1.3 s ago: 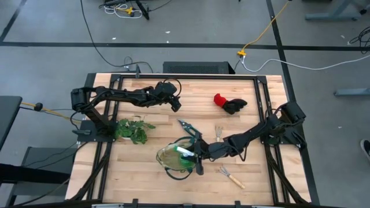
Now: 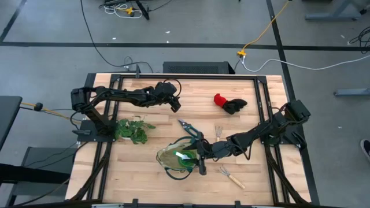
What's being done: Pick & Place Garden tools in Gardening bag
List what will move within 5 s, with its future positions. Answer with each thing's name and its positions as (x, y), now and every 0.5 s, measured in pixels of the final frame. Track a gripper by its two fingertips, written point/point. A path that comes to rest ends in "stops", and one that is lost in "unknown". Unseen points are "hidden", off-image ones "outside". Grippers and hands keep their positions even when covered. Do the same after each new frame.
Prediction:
robot's right gripper: (183, 160)/(183, 150) (189, 152)/(189, 142) (202, 136)/(205, 127) (215, 120)/(220, 112) (224, 110)/(229, 103) (229, 104)/(234, 97) (231, 105)/(235, 98) (231, 106)/(234, 99) (231, 109)/(233, 105) (232, 107)/(232, 107) (228, 107)/(228, 107)

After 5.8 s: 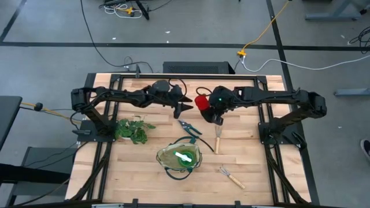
red and black glove: (208, 109) (201, 111) (198, 110) (195, 109) (193, 109) (190, 111) (184, 113) (179, 115) (172, 127) (165, 143) (162, 154)
robot's left gripper: (192, 101)/(193, 107) (193, 105)/(193, 111) (196, 107)/(194, 113) (197, 103)/(195, 112) (199, 104)/(198, 114) (199, 108)/(198, 110) (197, 108)/(197, 110) (187, 112)/(187, 113) (178, 131)/(177, 133) (173, 146)/(172, 149) (170, 157)/(168, 159)
robot's right gripper: (210, 110)/(210, 110) (204, 113)/(204, 113) (204, 113)/(204, 113) (199, 113)/(199, 113) (195, 114)/(195, 114) (195, 116)/(195, 116) (196, 118)/(196, 115) stops

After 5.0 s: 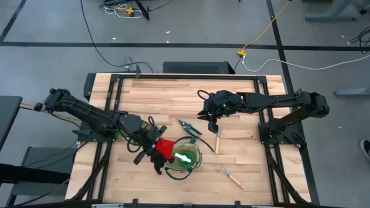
green spray bottle: (186, 158) (186, 158) (186, 158) (185, 158) (185, 158) (185, 157) (183, 156) (181, 155) (180, 153) stops
red and black glove: (162, 154) (168, 157) (173, 156) (175, 156) (176, 157) (177, 157) (173, 154) (169, 151) stops
green gardening bag: (179, 158) (179, 158) (179, 158) (179, 158) (179, 158) (179, 157) (176, 156) (172, 155) (171, 155) stops
robot's left gripper: (170, 157)/(168, 159) (174, 159)/(173, 162) (180, 158)/(179, 160) (181, 159)/(180, 161) (180, 159)/(179, 161) (181, 159)/(180, 161) (173, 155)/(173, 157) (172, 152)/(171, 154) (169, 154)/(169, 156) (168, 154)/(168, 157) (169, 153)/(169, 159)

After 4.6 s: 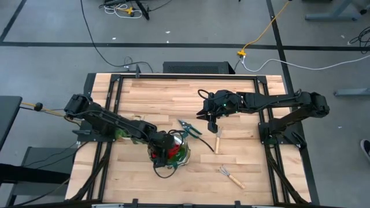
robot's left gripper: (168, 154)/(168, 158) (169, 153)/(169, 160) (168, 154)/(169, 162) (169, 152)/(169, 161) (169, 147)/(169, 156) (173, 151)/(173, 161) (175, 156)/(175, 162) (175, 157)/(175, 160) (177, 154)/(176, 157) (178, 144)/(178, 147) (179, 139)/(179, 142)
robot's right gripper: (197, 118)/(197, 115) (197, 118)/(197, 115) (197, 118)/(197, 115) (197, 119)/(197, 116) (197, 119)/(198, 116) (197, 119)/(198, 116) (197, 119)/(198, 116) (197, 119)/(198, 116) (201, 120)/(201, 117) (211, 130)/(212, 127) (222, 150)/(223, 148)

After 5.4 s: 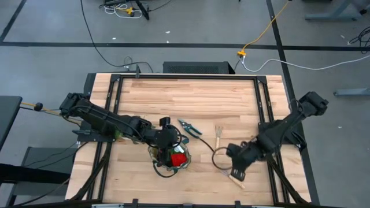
wooden-handled hand rake: (232, 177) (232, 177) (232, 177) (232, 177) (232, 177) hidden hidden hidden (195, 160) (184, 153) (169, 150)
robot's left gripper: (179, 139)/(179, 142) (179, 139)/(179, 142) (179, 139)/(180, 142) (180, 139)/(180, 142) (180, 139)/(180, 142) (180, 139)/(180, 142) (180, 139)/(180, 142) (180, 135)/(180, 137) (174, 122)/(174, 124) (172, 120)/(173, 122) (173, 118)/(173, 120)
robot's right gripper: (233, 169)/(234, 166) (238, 180)/(240, 177) (237, 181)/(238, 178) (235, 183)/(238, 177) (234, 184)/(236, 178) (233, 183)/(235, 178) (234, 181)/(234, 179) (224, 174)/(225, 172) (197, 167)/(197, 165) (180, 152)/(180, 150) (166, 154)/(165, 153)

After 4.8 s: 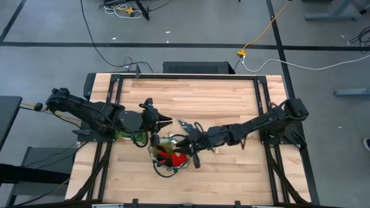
wooden-handled hand rake: (175, 148) (159, 153) (158, 146) (158, 145) (158, 145) (157, 150) stops
robot's left gripper: (173, 119)/(173, 121) (171, 112)/(172, 115) stops
robot's right gripper: (173, 150)/(173, 148) (159, 155)/(159, 153) (158, 148)/(158, 146) (158, 147)/(158, 145) (158, 148)/(158, 143) (159, 148)/(159, 142) (164, 147)/(164, 142) (188, 146)/(188, 141) (207, 147)/(209, 144) (214, 150)/(217, 147) (215, 147)/(219, 144)

